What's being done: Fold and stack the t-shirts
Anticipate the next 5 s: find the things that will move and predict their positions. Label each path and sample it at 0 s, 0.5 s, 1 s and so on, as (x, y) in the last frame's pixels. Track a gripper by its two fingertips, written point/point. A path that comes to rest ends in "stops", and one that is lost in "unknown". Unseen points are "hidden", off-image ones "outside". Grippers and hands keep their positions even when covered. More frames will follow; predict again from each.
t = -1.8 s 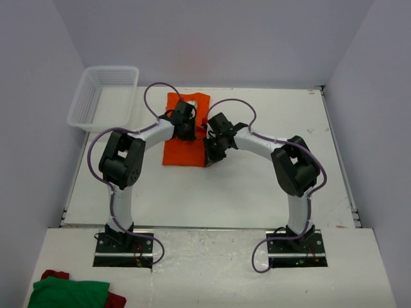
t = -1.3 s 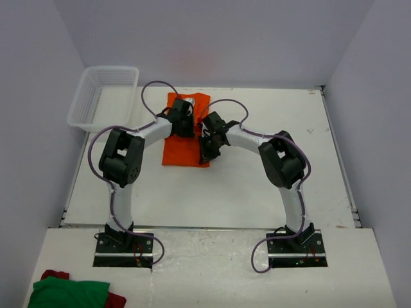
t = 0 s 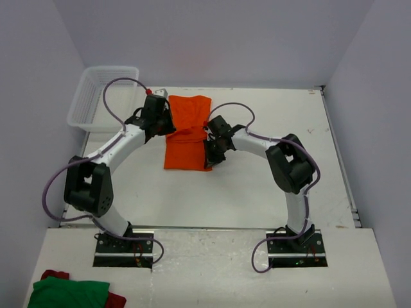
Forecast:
orange t-shirt: (189, 133) (189, 133) (189, 133) (189, 135) (189, 147) (192, 162) (194, 166) (193, 166) (197, 163) stops
robot's left gripper: (175, 129)/(175, 129) (167, 154)/(167, 154) (171, 162)/(171, 162) (175, 157)/(175, 157) (175, 171)/(175, 171) (179, 193)/(179, 193) (183, 190)/(183, 190) (192, 182)/(192, 182) (196, 176)/(196, 176) (198, 163)/(198, 163) (208, 123)/(208, 123)
robot's right gripper: (205, 168)/(205, 168) (194, 142)/(194, 142) (200, 146)/(200, 146) (203, 160)/(203, 160) (209, 175)/(209, 175) (215, 191)/(215, 191) (217, 197)/(217, 197) (216, 198)/(216, 198) (214, 198)/(214, 198) (213, 198)/(213, 198) (208, 201)/(208, 201)

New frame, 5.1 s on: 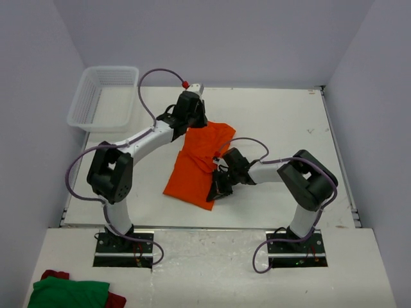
robot's left gripper: (206, 120)/(206, 120) (178, 161)/(178, 161) (179, 181)/(179, 181) (176, 189)/(176, 189) (176, 192)/(176, 192) (176, 195)/(176, 195) (182, 197)/(182, 197) (184, 199)/(184, 199) (184, 199)/(184, 199) (180, 198)/(183, 198) (167, 205)/(181, 204)
robot's right gripper: (207, 201)/(207, 201) (215, 200)/(215, 200) (211, 184)/(211, 184) (207, 180)/(207, 180) (212, 151)/(212, 151) (221, 155)/(231, 156) (229, 196)/(240, 197) (223, 203)/(230, 205) (222, 206)/(225, 207) stops

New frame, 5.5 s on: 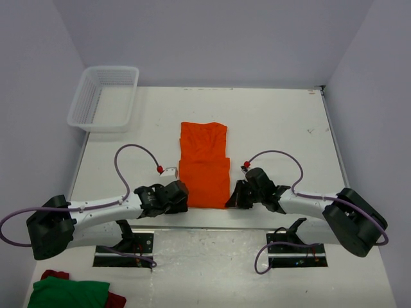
orange t-shirt: (204, 166) (204, 166) (203, 171) (199, 180) (193, 163) (193, 160) (194, 152) (194, 151) (194, 151) (195, 153) (192, 162)
robot's left gripper: (172, 206)/(186, 205) (183, 206)/(183, 206) (183, 213)/(183, 213) (187, 225)/(187, 225) (169, 154)/(169, 154) (167, 148)/(167, 148) (161, 134)/(171, 133) (171, 123)/(171, 123) (187, 151)/(187, 151) (180, 164)/(180, 164) (176, 170)/(176, 170)
robot's right gripper: (225, 206)/(225, 206) (226, 205)/(226, 205) (228, 208)/(228, 208) (231, 211)/(231, 211) (213, 154)/(213, 154) (212, 141)/(212, 141) (207, 125)/(212, 125) (218, 115)/(218, 115) (207, 146)/(207, 146) (210, 160)/(210, 160) (207, 173)/(207, 173)

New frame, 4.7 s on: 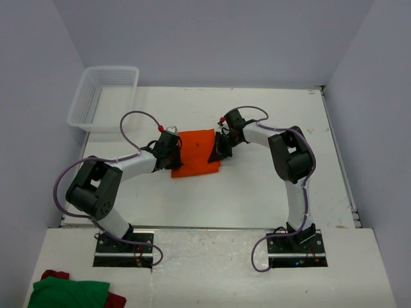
orange t-shirt: (195, 153) (192, 163) (192, 164) (192, 164) (190, 163) (190, 163) (192, 161) (207, 150) (232, 139) (259, 129) (283, 123)
robot's left gripper: (179, 165)/(179, 165) (176, 173)/(176, 173) (181, 156)/(181, 156) (178, 163)/(178, 163) (178, 161)/(178, 161) (178, 162)/(178, 162) (179, 163)/(179, 163) (190, 159)/(190, 159) (193, 160)/(193, 160) (195, 168)/(196, 168) (199, 177)/(200, 177)
robot's right gripper: (209, 162)/(209, 162) (209, 166)/(209, 166) (210, 160)/(224, 161) (211, 165)/(225, 168) (206, 164)/(218, 169) (198, 162)/(207, 166) (206, 163)/(206, 163) (218, 143)/(218, 143) (246, 137)/(247, 137) (277, 129)/(277, 129) (298, 119)/(299, 119)

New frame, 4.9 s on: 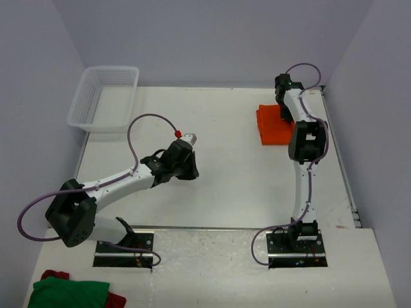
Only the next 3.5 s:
orange t-shirt: (279, 124) (292, 118) (295, 115) (298, 113) (299, 112) (300, 109) stops
robot's left gripper: (197, 175)/(198, 175) (201, 179)/(201, 179) (201, 180)/(202, 180) (201, 182)/(202, 182) (201, 182)/(201, 183) (201, 184)/(202, 184) stops
robot's right gripper: (294, 124)/(295, 124) (307, 114)/(307, 114) (311, 111)/(312, 111) (312, 109)/(313, 109) (313, 108)/(313, 108) (314, 105)/(314, 105) (308, 101)/(327, 100) (306, 98)/(325, 97)

